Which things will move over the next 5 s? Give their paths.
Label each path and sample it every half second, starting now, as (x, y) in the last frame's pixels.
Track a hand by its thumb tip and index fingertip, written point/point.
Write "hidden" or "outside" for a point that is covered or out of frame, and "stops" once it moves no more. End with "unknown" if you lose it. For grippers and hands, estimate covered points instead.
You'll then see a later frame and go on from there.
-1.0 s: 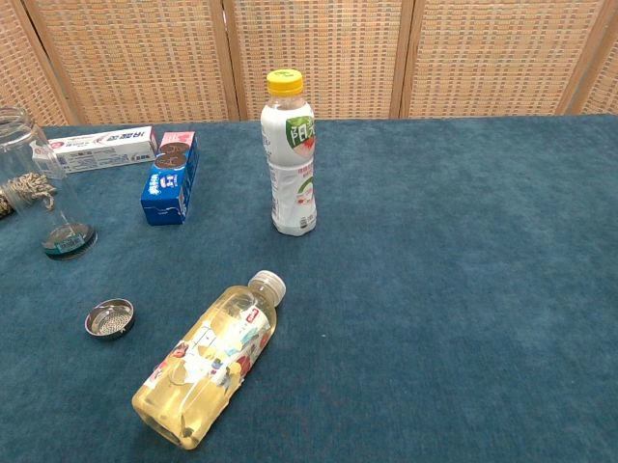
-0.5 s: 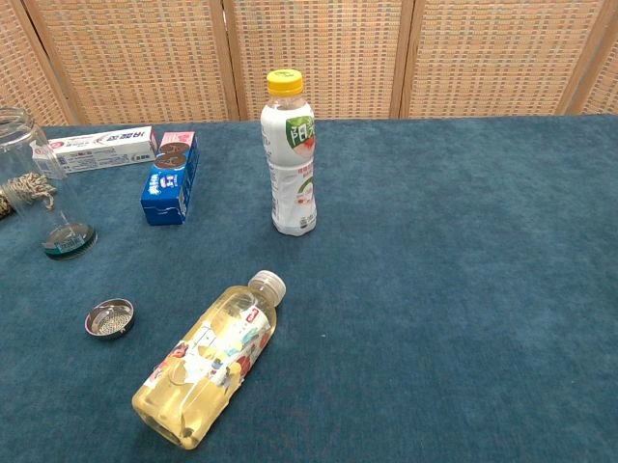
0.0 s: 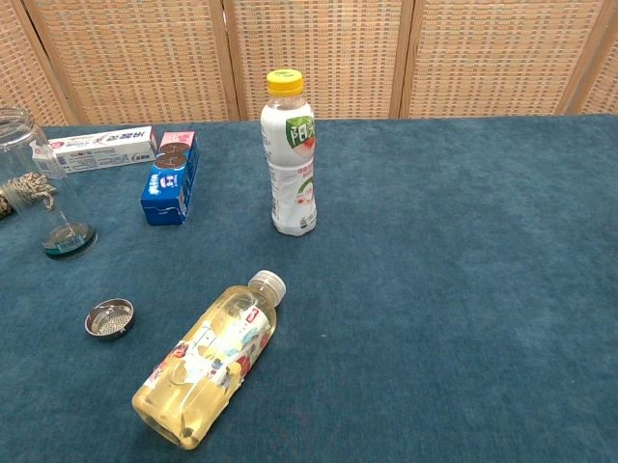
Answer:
left robot hand: outside outside outside (17, 267)/(49, 245) (60, 292)/(72, 275) (74, 303)/(85, 287) (80, 311)/(92, 295) (90, 313)/(100, 299) (96, 314)/(105, 302) (101, 313)/(104, 305) (101, 305)/(100, 299)

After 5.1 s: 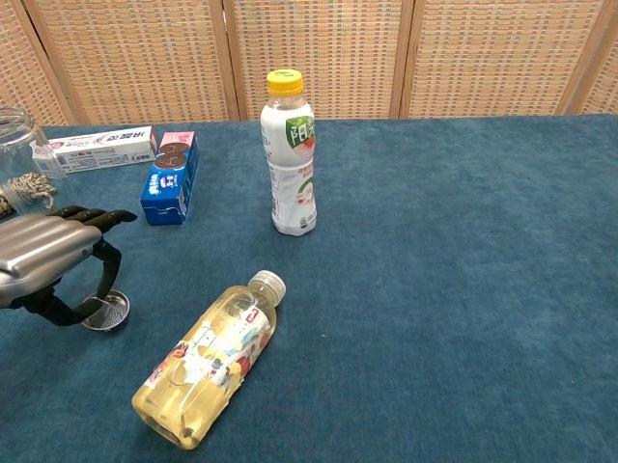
round metal tea strainer: (105, 311) (99, 274) (68, 168) (19, 97) (0, 78) hidden hidden (0, 113) (0, 115) (1, 115) (6, 129)
left robot hand: (100, 303)/(99, 297) (94, 262)/(92, 258) (61, 150)/(58, 144) (15, 79)/(12, 71) (0, 62)/(0, 54) outside outside outside outside outside outside

